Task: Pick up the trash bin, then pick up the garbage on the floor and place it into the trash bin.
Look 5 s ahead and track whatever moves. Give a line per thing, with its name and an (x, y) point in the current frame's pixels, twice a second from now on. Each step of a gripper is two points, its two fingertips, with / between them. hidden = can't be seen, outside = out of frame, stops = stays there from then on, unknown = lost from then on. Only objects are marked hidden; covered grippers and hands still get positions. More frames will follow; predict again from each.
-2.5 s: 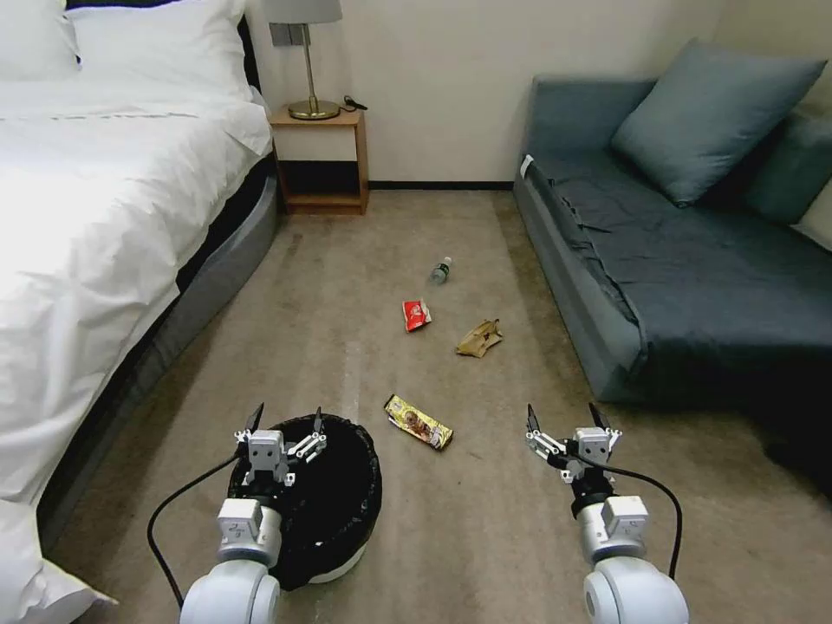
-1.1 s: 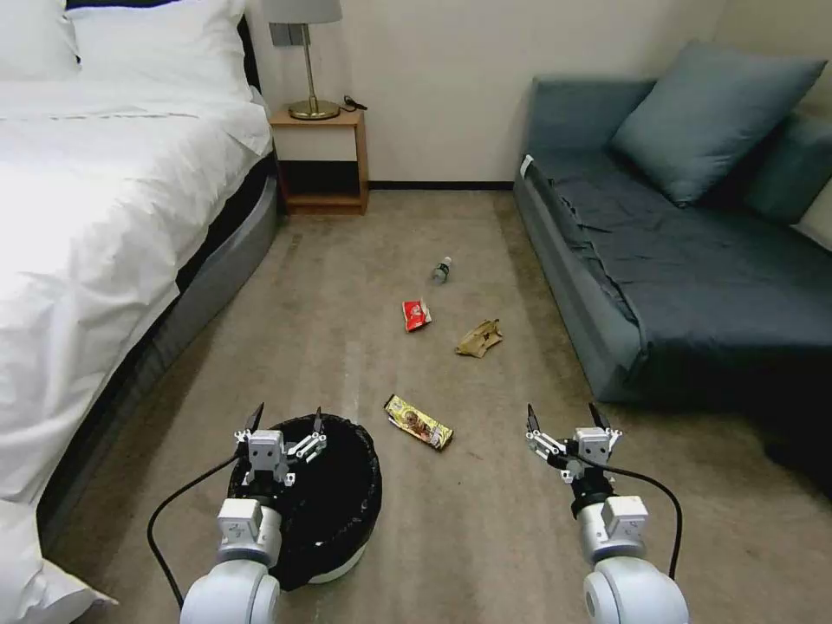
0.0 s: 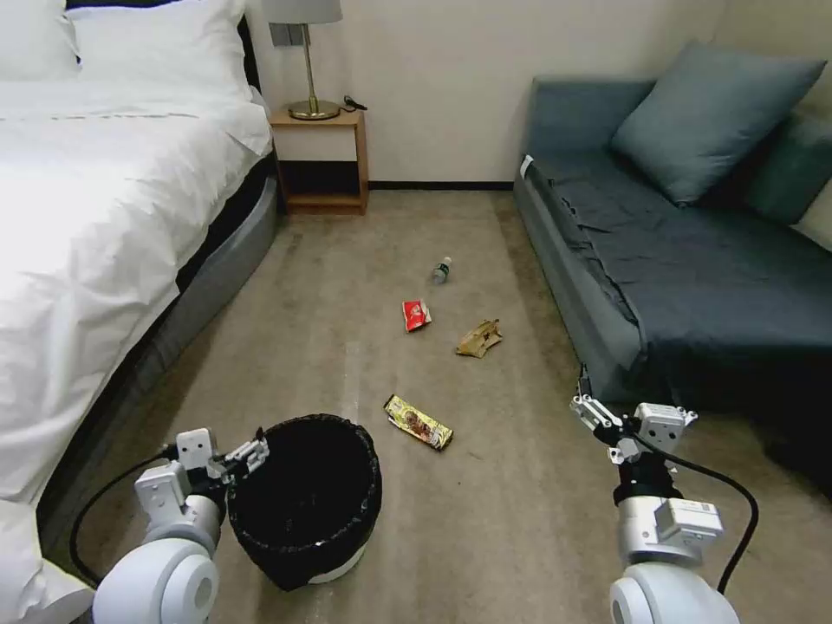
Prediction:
trash bin with black liner: (306, 501) (306, 501) (306, 501) (306, 502) (316, 504) (282, 464) (258, 443) stops
yellow snack wrapper: (419, 423) (419, 423) (419, 423) (419, 423) (419, 423) (419, 423) (419, 423) (419, 438) (420, 465) (420, 487) (420, 507)
crumpled brown paper bag: (480, 338) (480, 338) (480, 338) (480, 338) (480, 338) (480, 338) (480, 338) (482, 349) (485, 366) (488, 381) (490, 393)
red snack packet: (416, 315) (416, 315) (416, 315) (416, 315) (416, 315) (416, 315) (416, 315) (416, 324) (417, 339) (417, 351) (417, 362)
small clear plastic bottle: (441, 272) (441, 272) (441, 272) (441, 272) (441, 272) (441, 272) (441, 272) (441, 279) (443, 290) (444, 300) (444, 307)
robot's left gripper: (199, 446)/(261, 431) (207, 480)/(266, 464) (216, 500)/(273, 483) (237, 498)/(268, 488) (253, 502)/(256, 501) (224, 470)/(225, 469) (176, 433)/(178, 433) (177, 436)/(179, 435) (177, 436)/(178, 435) (176, 435)/(178, 435) (187, 431)/(188, 430)
robot's right gripper: (662, 379)/(585, 370) (671, 378)/(593, 367) (670, 378)/(592, 367) (671, 375)/(594, 364) (678, 372)/(599, 362) (683, 375)/(604, 363) (631, 380)/(555, 377) (618, 379)/(544, 380) (613, 379)/(539, 380) (600, 380)/(529, 382) (570, 382)/(507, 394)

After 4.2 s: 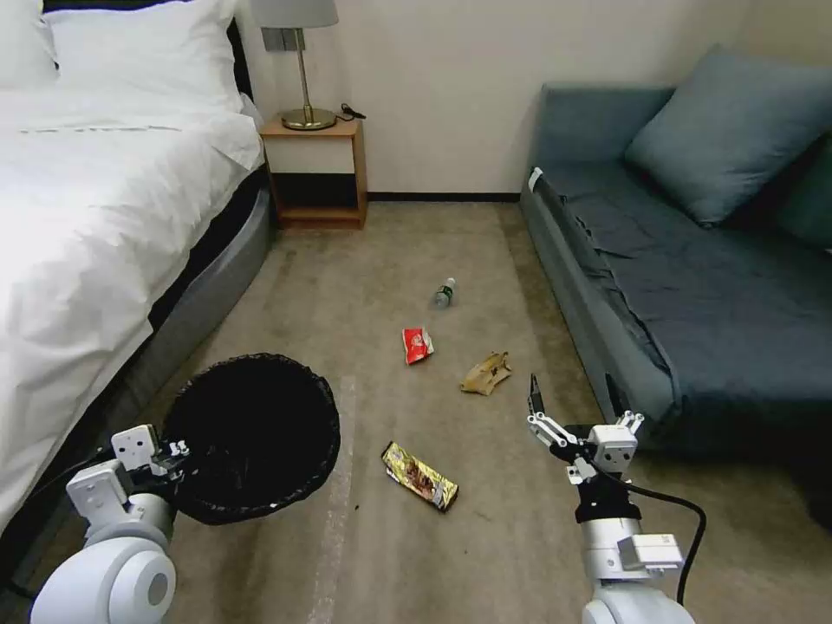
trash bin with black liner: (251, 438) (254, 440) (257, 441) (252, 448) (244, 453) (240, 452) (240, 450) (242, 449) (253, 450) (268, 451) (268, 450)
yellow snack wrapper: (420, 476) (420, 495) (420, 515) (420, 523) (420, 523) (419, 521) (419, 511) (425, 467) (390, 393) (303, 371) (267, 425)
crumpled brown paper bag: (486, 373) (488, 386) (491, 398) stops
red snack packet: (417, 345) (417, 355) (417, 366) stops
small clear plastic bottle: (443, 295) (444, 303) (444, 310) stops
robot's left gripper: (176, 436)/(178, 435) (177, 435)/(180, 434) (189, 433)/(190, 432) (182, 445)/(184, 444) (173, 449)/(175, 449) (165, 449)/(167, 448) (168, 447)/(170, 446) (168, 447)/(170, 446) (181, 446)/(183, 446) (201, 447)/(202, 446) (196, 446)/(197, 445)
robot's right gripper: (606, 380)/(534, 382) (598, 379)/(527, 381) (503, 422)/(455, 445) (476, 495)/(444, 524) (463, 515)/(436, 548) (457, 522)/(430, 555) (454, 527)/(440, 544) (450, 527)/(450, 527) (425, 419)/(424, 419) (316, 435)/(316, 435) (291, 459)/(279, 472)

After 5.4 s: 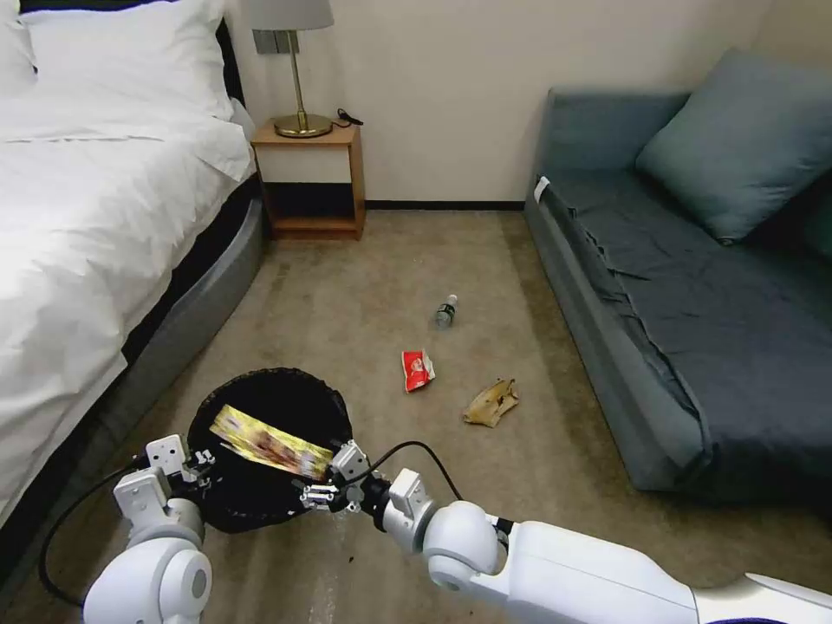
trash bin with black liner: (269, 450) (268, 450) (262, 449) (257, 448) (255, 445) (253, 442) stops
yellow snack wrapper: (270, 443) (275, 470) (270, 472) (266, 470) (264, 468) (262, 464) stops
crumpled brown paper bag: (491, 403) (491, 403) (491, 403) (491, 403) (492, 419) (495, 448) (499, 482) (502, 507) (505, 515) (511, 518) (517, 522)
red snack packet: (417, 371) (417, 371) (417, 371) (417, 371) (417, 383) (416, 405) (416, 433) (416, 455) stops
small clear plastic bottle: (445, 313) (445, 313) (445, 313) (445, 313) (445, 323) (447, 339) (448, 358) (449, 373) stops
robot's left gripper: (199, 445)/(201, 445) (199, 446)/(200, 446) (195, 449)/(197, 448) (187, 445)/(188, 444) (186, 443)/(188, 443) (185, 441)/(187, 441) (180, 439)/(182, 438) (176, 436)/(178, 435) (176, 437)/(178, 436) (179, 440)/(181, 439) (183, 439)/(185, 438)
robot's right gripper: (323, 442)/(290, 476) (353, 387)/(307, 424) (532, 306)/(467, 324) (571, 377)/(498, 380) (559, 378)/(488, 383) (555, 378)/(486, 383) (543, 382)/(478, 388) (529, 393)/(469, 397) (520, 438)/(473, 427) (536, 494)/(492, 483) (552, 498)/(508, 486)

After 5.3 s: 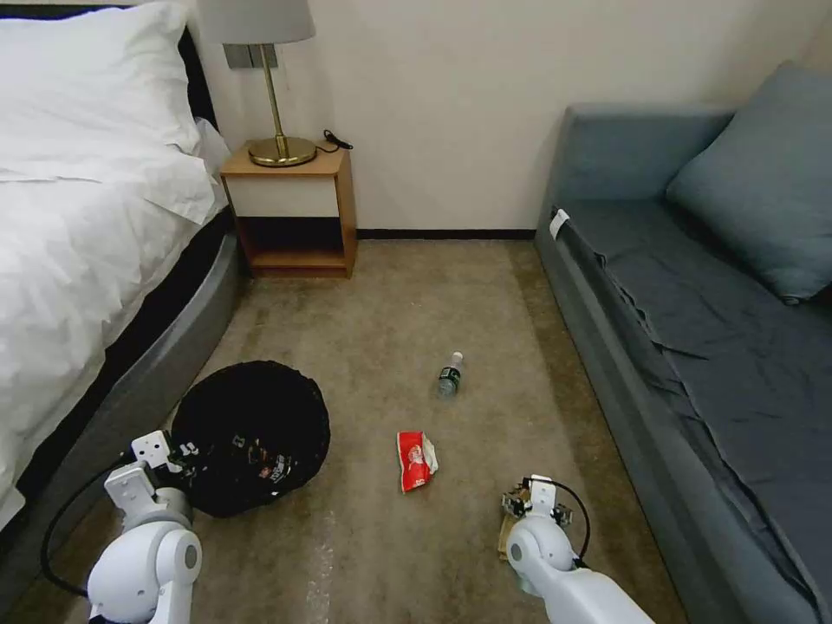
trash bin with black liner: (250, 438) (253, 436) (256, 435) (258, 435) (260, 435) (277, 432) (287, 430) (286, 429) (284, 427) (283, 426) (276, 424)
yellow snack wrapper: (260, 460) (263, 458) (266, 456) (268, 456) (270, 456) (286, 452) (291, 454) (290, 452) (288, 451) (286, 450) (279, 449)
crumpled brown paper bag: (520, 524) (522, 529) (519, 520) (506, 490) (493, 460) (354, 372) (289, 432) (295, 411) (292, 422) (290, 432) (283, 436)
robot's left gripper: (184, 439)/(185, 439) (188, 437)/(190, 436) (190, 436)/(192, 435) (192, 436)/(194, 435) (196, 436)/(197, 435) (213, 432)/(215, 431) (224, 429)/(225, 429) (224, 427)/(225, 427) (222, 426)/(224, 426) (223, 426)/(225, 426) (215, 424)/(217, 423)
robot's right gripper: (561, 505)/(515, 493) (568, 516)/(520, 507) (555, 513)/(531, 508) (540, 497)/(540, 497) (501, 444)/(500, 444) (353, 350)/(353, 350) (287, 408)/(284, 409) (305, 401)/(270, 413) (313, 412)/(255, 438) (319, 394)/(268, 431) (408, 321)/(353, 334)

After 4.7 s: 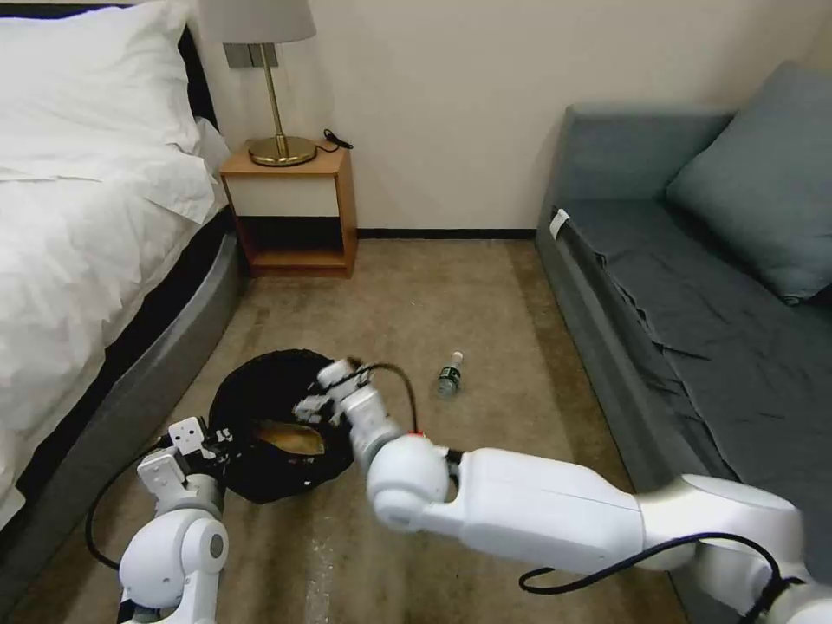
trash bin with black liner: (282, 425) (272, 424) (263, 423) (262, 423) (260, 423) (260, 427) (260, 429) (259, 431) (260, 433) (266, 433) (272, 433)
yellow snack wrapper: (285, 450) (275, 448) (265, 446) (264, 445) (262, 447) (262, 450) (261, 453) (259, 455) (260, 456) (265, 456) (269, 456)
crumpled brown paper bag: (289, 437) (279, 435) (269, 434) (267, 433) (265, 435) (264, 439) (263, 441) (261, 443) (261, 445) (266, 445) (272, 445)
red snack packet: (416, 460) (416, 460) (416, 460) (416, 469) (417, 494) (417, 494) (417, 494) (417, 494) (412, 482) (383, 419) (354, 357)
small clear plastic bottle: (450, 377) (450, 377) (450, 377) (450, 382) (451, 399) stops
robot's left gripper: (222, 425)/(223, 424) (208, 423)/(209, 423) (197, 423)/(198, 423) (194, 423)/(196, 422) (192, 426)/(194, 425) (193, 429)/(195, 428) (191, 433)/(193, 432) (191, 434)/(193, 433) (191, 435)/(193, 434) (192, 434)/(194, 433) (200, 434)/(202, 433)
robot's right gripper: (348, 363)/(296, 393) (476, 292)/(416, 305) (591, 375)/(515, 372) (575, 390)/(500, 387) (553, 376)/(485, 376) (478, 431)/(429, 436) (458, 464)/(415, 475) (451, 471)/(415, 484) (443, 483)/(424, 489) (442, 476)/(442, 477) (421, 351)/(421, 351)

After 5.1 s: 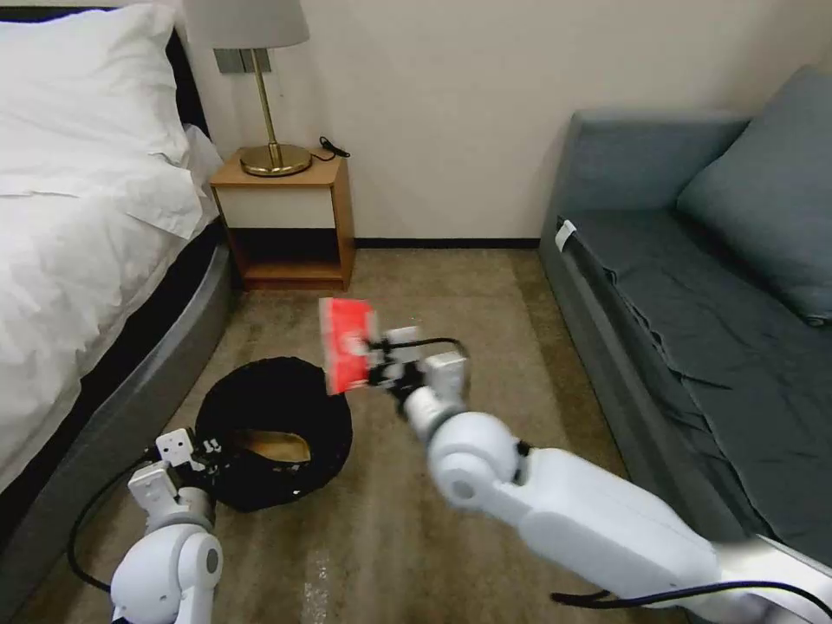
yellow snack wrapper: (270, 456) (270, 460) (268, 463) (262, 462) (256, 458) (255, 456) (254, 455) (254, 456) (254, 456) (255, 460) (252, 463)
crumpled brown paper bag: (273, 445) (272, 445) (269, 444) (263, 442) (257, 437) (256, 436) (255, 434) (255, 435) (255, 435) stops
red snack packet: (348, 345) (314, 422) (292, 467) (287, 464) (282, 459) (282, 458) (281, 457) (280, 457) (279, 459) stops
small clear plastic bottle: (451, 399) (451, 399) (451, 399) (451, 399) (451, 399) (455, 426) (458, 452) (460, 465) (462, 473) stops
robot's right gripper: (376, 340)/(375, 340) (296, 419)/(293, 421) (320, 388)/(287, 404) (534, 273)/(467, 285) (600, 378)/(523, 375) (583, 378)/(509, 378) (581, 373)/(509, 373) (565, 373)/(496, 374) (527, 386)/(472, 387) (484, 417)/(438, 416) (483, 453)/(440, 455)

